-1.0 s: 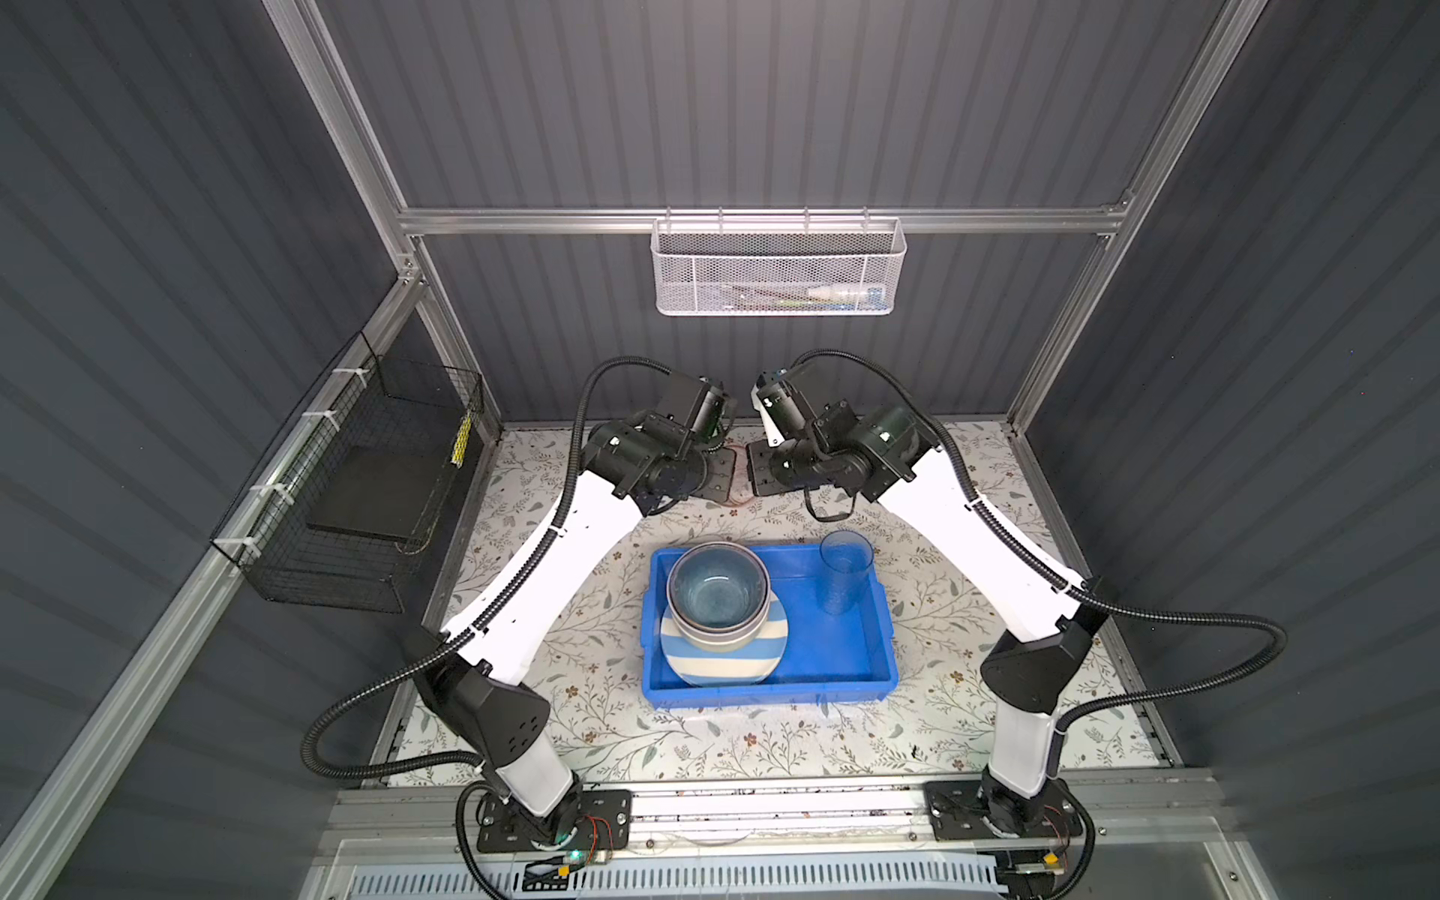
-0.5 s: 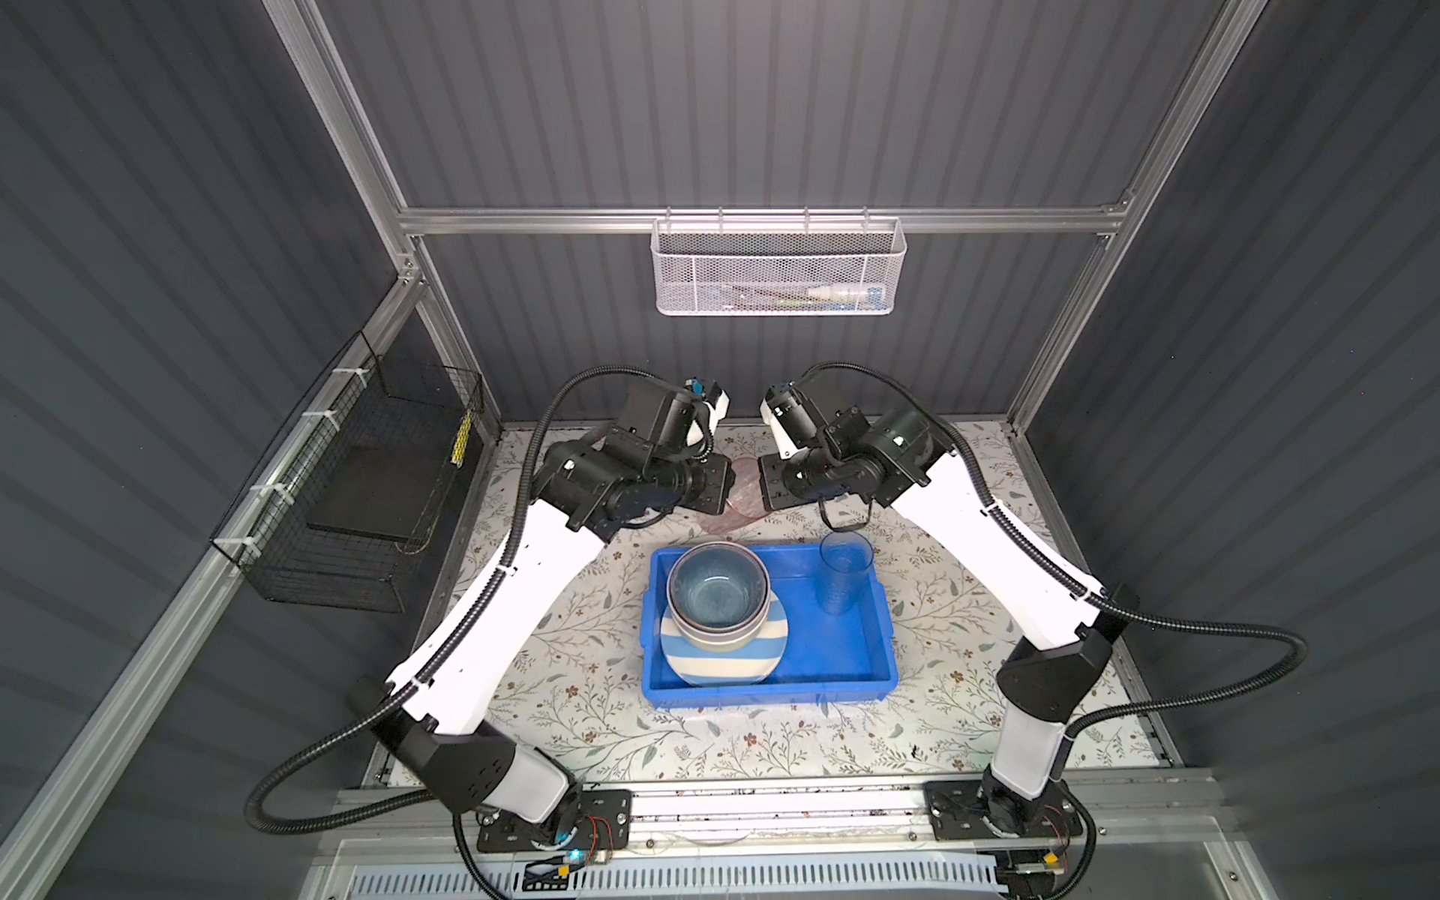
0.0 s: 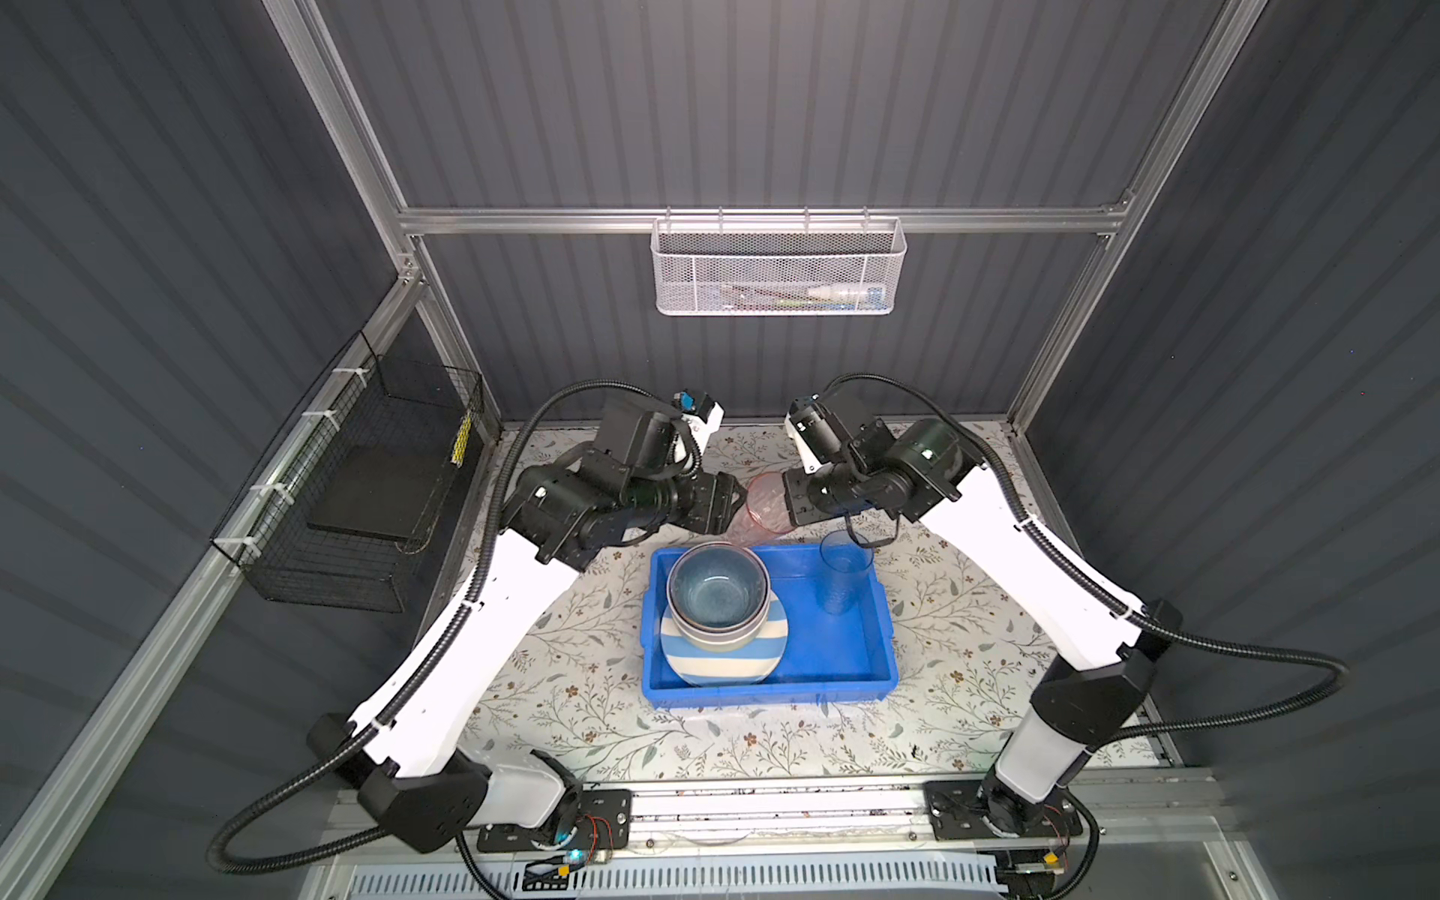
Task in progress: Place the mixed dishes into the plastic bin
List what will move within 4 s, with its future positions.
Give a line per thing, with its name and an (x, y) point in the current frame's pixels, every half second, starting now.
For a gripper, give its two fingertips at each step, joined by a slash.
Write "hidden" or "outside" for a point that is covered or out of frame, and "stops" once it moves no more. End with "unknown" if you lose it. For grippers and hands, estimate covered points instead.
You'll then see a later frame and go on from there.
translucent pink cup: (758, 508) (819, 567) (853, 634) (859, 645) stops
robot's left gripper: (704, 484)/(743, 496) (644, 494)/(701, 504) (627, 513)/(684, 519) (619, 520)/(677, 525) (615, 529)/(673, 533) (612, 529)/(669, 532) (595, 528)/(654, 528) (545, 532)/(601, 524) (543, 554)/(594, 545)
robot's right gripper: (794, 500)/(796, 500) (857, 553)/(860, 552) (884, 625)/(887, 624) (889, 637)/(892, 637) (886, 640)/(890, 640) (875, 627)/(900, 623) (889, 558)/(947, 563) (947, 527)/(1008, 539) (957, 540)/(1012, 555)

